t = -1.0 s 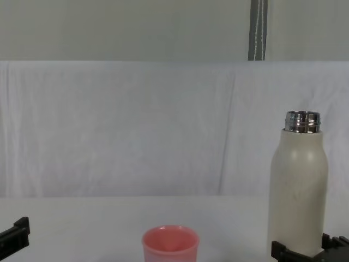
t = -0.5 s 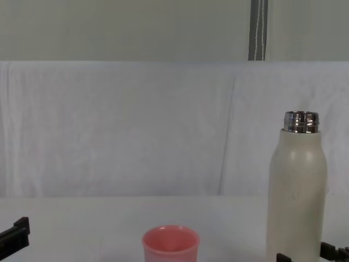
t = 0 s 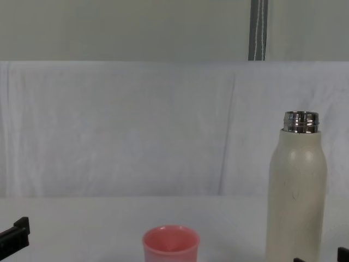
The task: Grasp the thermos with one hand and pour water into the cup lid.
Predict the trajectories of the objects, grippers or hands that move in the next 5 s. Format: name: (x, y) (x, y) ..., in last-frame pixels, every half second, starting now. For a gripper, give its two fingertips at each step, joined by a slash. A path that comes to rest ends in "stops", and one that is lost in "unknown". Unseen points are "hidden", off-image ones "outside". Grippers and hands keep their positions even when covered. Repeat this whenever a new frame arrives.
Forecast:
robot's right gripper: (293, 259)/(336, 252) (314, 231)/outside (321, 222)/outside (314, 221)/outside (295, 219)/(342, 211) stops

